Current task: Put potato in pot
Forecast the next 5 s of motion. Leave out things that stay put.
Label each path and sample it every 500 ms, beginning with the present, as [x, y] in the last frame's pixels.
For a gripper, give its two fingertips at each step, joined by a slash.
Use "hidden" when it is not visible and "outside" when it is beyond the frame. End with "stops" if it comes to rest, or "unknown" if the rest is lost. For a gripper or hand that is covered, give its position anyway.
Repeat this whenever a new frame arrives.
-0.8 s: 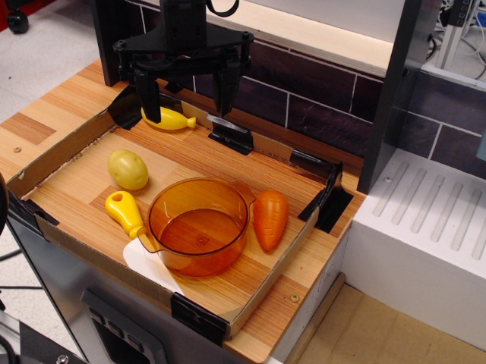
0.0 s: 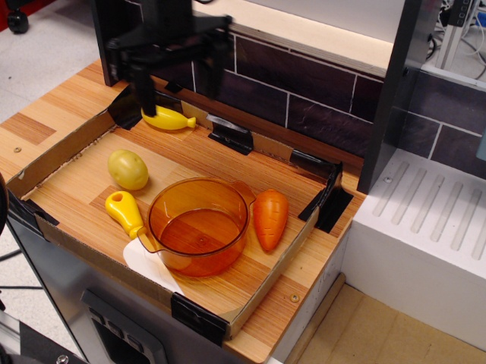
yellow toy potato: [128, 170] [128, 170] [128, 170] [128, 170] [130, 169] [134, 167] [138, 165] [140, 146] [139, 136] [165, 169] [181, 227]
black robot gripper: [150, 115]/[210, 97] [112, 106]/[166, 82] [106, 140]/[160, 115] [108, 156]/[162, 130] [112, 169]/[163, 144] [118, 178]/[163, 156] [123, 187]/[163, 168] [127, 169]/[165, 150] [125, 162]/[166, 141] [147, 196]/[193, 178] [161, 213]/[219, 190]

